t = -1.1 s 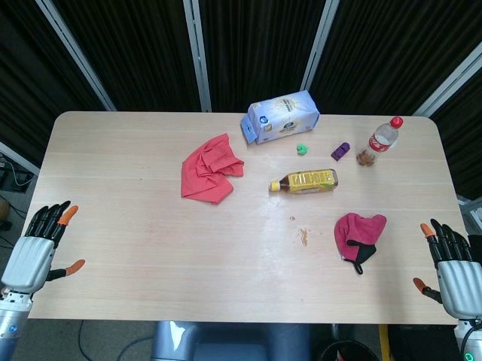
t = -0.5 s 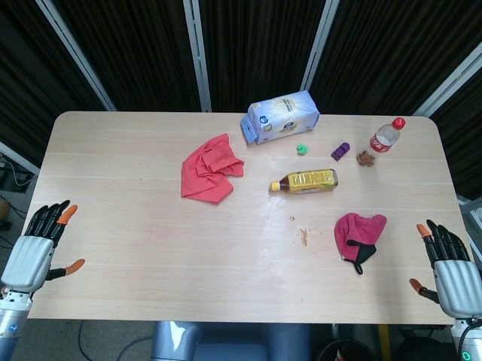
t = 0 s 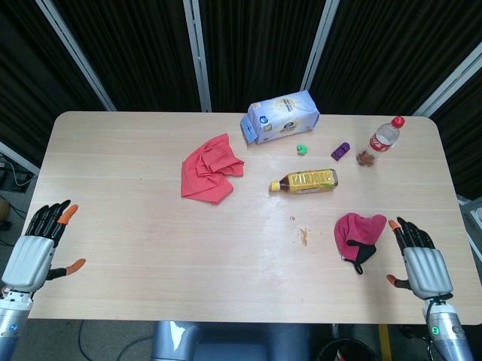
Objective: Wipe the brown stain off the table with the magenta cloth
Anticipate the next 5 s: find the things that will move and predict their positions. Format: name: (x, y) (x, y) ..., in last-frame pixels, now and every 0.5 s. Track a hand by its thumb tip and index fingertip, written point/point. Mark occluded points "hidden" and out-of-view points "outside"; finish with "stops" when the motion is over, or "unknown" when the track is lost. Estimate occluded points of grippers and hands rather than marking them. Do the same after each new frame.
magenta cloth with black trim: (358, 238) (358, 238) (358, 238) (355, 236) (347, 232) (315, 235) (311, 234) (338, 228) (325, 228) (291, 231) (277, 231)
right robot hand: (387, 276)/(389, 221) (374, 265)/(379, 214) (371, 253)/(378, 211) (360, 247)/(364, 213) (351, 239)/(356, 218) (319, 240)/(322, 223) (315, 240)/(318, 222) (342, 235)/(344, 217) (329, 235)/(330, 216) (294, 238)/(294, 219) (282, 238)/(281, 218)

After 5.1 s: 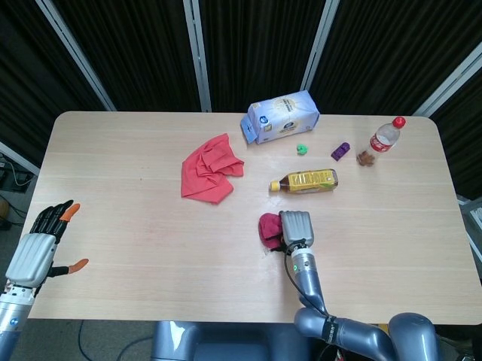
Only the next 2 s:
magenta cloth with black trim: (276, 231) (316, 226) (340, 221) (349, 216) (353, 223)
right robot hand: (281, 238)/(279, 218) (321, 234)/(321, 215) (345, 229)/(346, 210) (354, 224)/(357, 204) (371, 231)/(375, 193)

